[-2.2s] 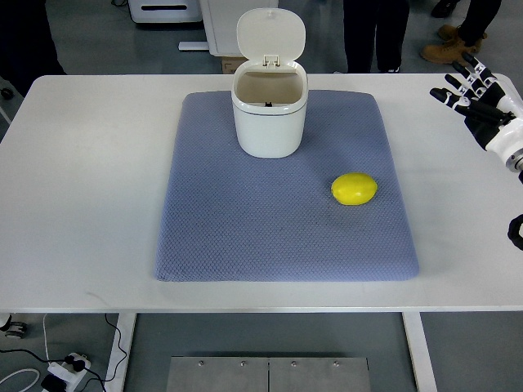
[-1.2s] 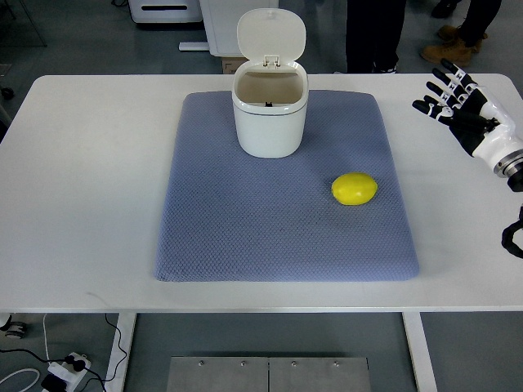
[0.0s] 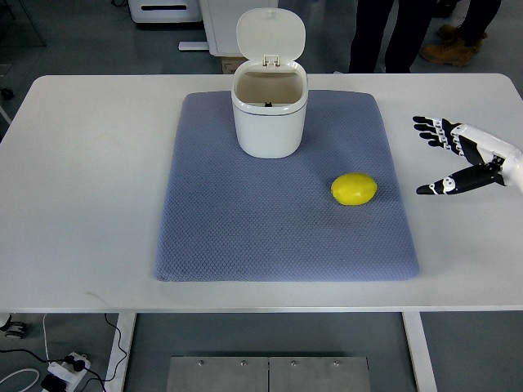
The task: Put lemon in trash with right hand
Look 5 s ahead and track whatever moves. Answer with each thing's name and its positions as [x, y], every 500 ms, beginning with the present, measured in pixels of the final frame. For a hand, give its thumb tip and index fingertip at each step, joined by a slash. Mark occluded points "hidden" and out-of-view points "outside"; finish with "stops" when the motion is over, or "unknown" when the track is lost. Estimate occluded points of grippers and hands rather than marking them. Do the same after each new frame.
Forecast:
yellow lemon: [354, 189] [354, 189] [354, 189] [354, 189] [354, 189] [354, 189] [357, 187] [374, 164] [376, 102] [327, 77] [273, 76]
black and white robot hand: [418, 190]/[413, 118] [386, 214]/[370, 142] [369, 213]/[348, 143] [360, 214]/[336, 147] [356, 211]/[333, 161] [354, 208]/[334, 170] [354, 203]/[337, 172] [369, 180]/[355, 148] [370, 120]/[356, 85] [320, 94]/[306, 57] [266, 92]/[253, 58]

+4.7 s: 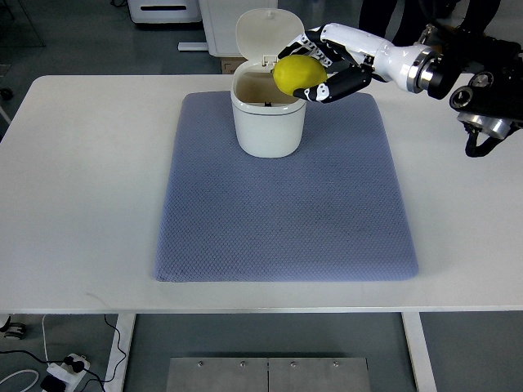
yellow lemon: [300, 76] [267, 75] [268, 71] [267, 73] hidden hidden hidden hidden hidden hidden hidden
black and white robot hand: [293, 93]/[279, 56] [260, 91]/[248, 57] [261, 86]/[251, 54] [261, 90]/[253, 56] [267, 97]/[256, 57] [272, 105]/[260, 58] [278, 108]/[264, 58] [284, 112]/[270, 63] [320, 105]/[307, 55] [355, 93]/[356, 45] [379, 89]/[400, 51]

